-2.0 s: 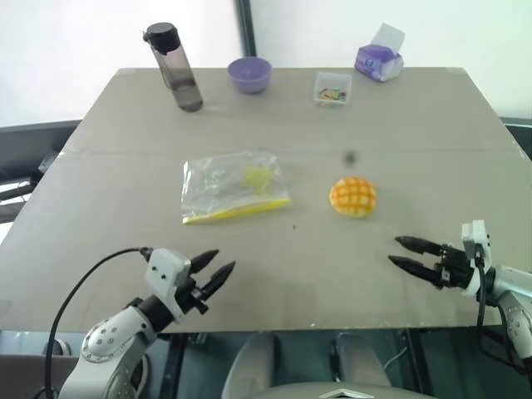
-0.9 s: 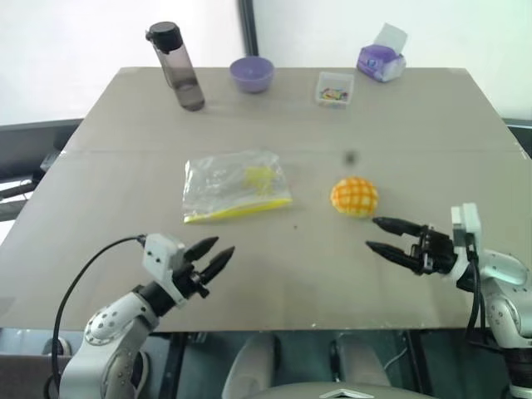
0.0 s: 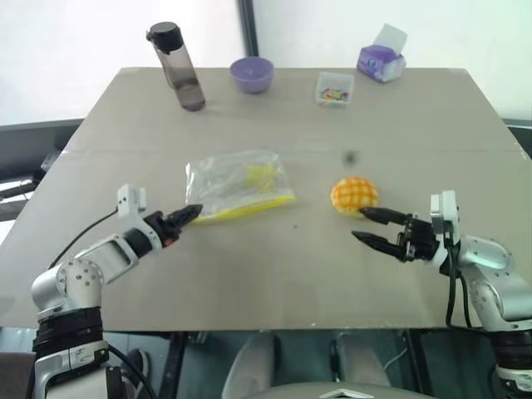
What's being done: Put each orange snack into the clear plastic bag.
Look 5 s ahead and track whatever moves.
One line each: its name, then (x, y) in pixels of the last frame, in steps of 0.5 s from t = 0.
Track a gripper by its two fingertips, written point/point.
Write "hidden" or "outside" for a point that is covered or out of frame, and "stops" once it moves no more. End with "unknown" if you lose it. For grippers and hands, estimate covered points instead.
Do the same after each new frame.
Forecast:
clear plastic bag with yellow zip: (239, 185) (262, 177) (269, 174) (280, 183) (278, 183) (285, 183) (293, 180) (286, 183) (275, 188) (275, 186) (274, 184)
left gripper: (203, 205)/(199, 212) (225, 201)/(222, 207) (245, 193)/(243, 198) (250, 214)/(248, 218) (242, 204)/(240, 209) (255, 186)/(254, 191) (259, 188)/(258, 193) (254, 186)/(253, 190) (244, 183)/(243, 187) (246, 187)/(245, 192) (248, 191)/(247, 195)
right gripper: (359, 210)/(352, 232) (355, 212)/(347, 234) (341, 209)/(333, 232) (312, 185)/(304, 206) (312, 186)/(305, 208) (307, 187)/(298, 209) (307, 188)/(299, 210) (319, 193)/(312, 214) (331, 192)/(324, 213) (321, 184)/(315, 204) (313, 175)/(308, 195)

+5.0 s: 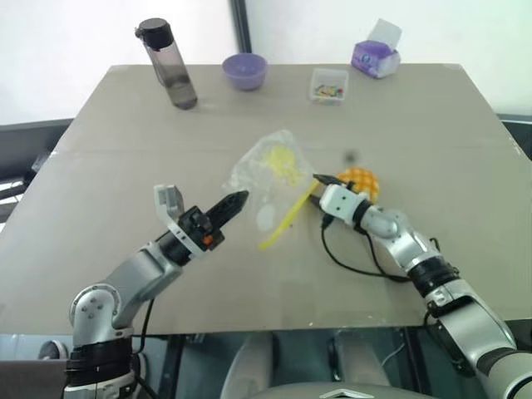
clear plastic bag with yellow zip: (274, 184) (273, 183) (273, 181) (271, 172) (265, 161) (260, 155) (261, 155) (261, 154) (260, 153) (267, 157) (277, 166)
left gripper: (248, 191)/(247, 195) (249, 194)/(247, 198) (239, 181)/(237, 186) (223, 149)/(224, 156) (243, 153)/(254, 164) (250, 160)/(264, 173) (248, 172)/(255, 178) (246, 177)/(249, 180) (242, 176)/(246, 179) (250, 176)/(253, 179) (266, 179)/(268, 183)
right gripper: (313, 175)/(308, 195) (306, 177)/(306, 182) (311, 166)/(311, 170) (311, 148)/(311, 152) (304, 149)/(303, 153) (299, 150)/(298, 154) (299, 150)/(298, 154) (303, 148)/(298, 155) (312, 141)/(296, 156) (304, 150)/(294, 158) (300, 164)/(294, 168)

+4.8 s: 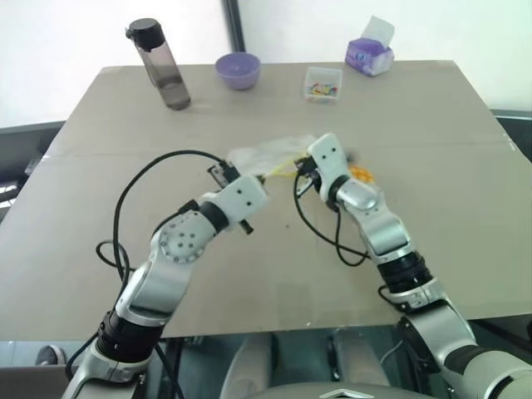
clear plastic bag with yellow zip: (276, 162) (279, 171) (275, 166) (270, 160) (266, 156) (272, 159) (279, 162) (280, 165) (286, 170) (291, 177) (293, 179)
round orange bun: (353, 185) (353, 185) (352, 186) (350, 187) (348, 188) (335, 193) (318, 198) (317, 195) (310, 188) (300, 182) (300, 182)
left gripper: (263, 176)/(265, 180) (271, 184)/(274, 187) (263, 181)/(266, 184) (255, 178)/(258, 181) (249, 176)/(252, 179) (255, 180)/(258, 183) (260, 186)/(263, 189) (261, 191)/(264, 194) (272, 199)/(274, 202) (283, 206)/(285, 209) (278, 204)/(281, 207)
right gripper: (301, 158)/(294, 161) (299, 173)/(294, 178) (322, 176)/(312, 185) (344, 180)/(330, 192) (360, 184)/(345, 197) (346, 190)/(336, 199) (331, 192)/(321, 202) (330, 190)/(320, 200) (322, 185)/(313, 193) (313, 179)/(302, 190) (338, 178)/(321, 201)

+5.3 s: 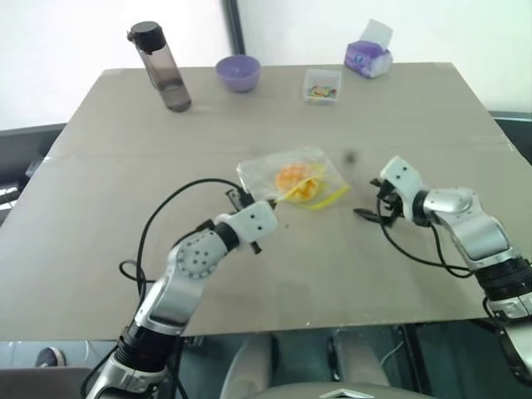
clear plastic bag with yellow zip: (293, 179) (295, 179) (305, 169) (317, 158) (323, 161) (326, 167) (326, 170) (321, 170) (303, 169) (291, 167) (294, 135)
round orange bun: (298, 182) (299, 182) (304, 176) (310, 168) (314, 170) (316, 173) (315, 175) (312, 176) (307, 172) (296, 171) (297, 154)
left gripper: (274, 200)/(276, 204) (274, 199)/(277, 203) (273, 174)/(276, 178) (273, 143)/(275, 146) (279, 147)/(281, 150) (281, 153)/(284, 156) (282, 156)/(284, 160) (276, 154)/(278, 157) (257, 154)/(259, 157) (243, 150)/(245, 153) (246, 106)/(249, 110)
right gripper: (371, 181)/(353, 210) (352, 173)/(340, 197) (358, 159)/(351, 175) (367, 139)/(361, 150) (342, 140)/(335, 163) (297, 139)/(293, 164) (286, 140)/(284, 160) (285, 150)/(286, 157) (300, 150)/(300, 155) (333, 149)/(332, 154) (343, 111)/(342, 117)

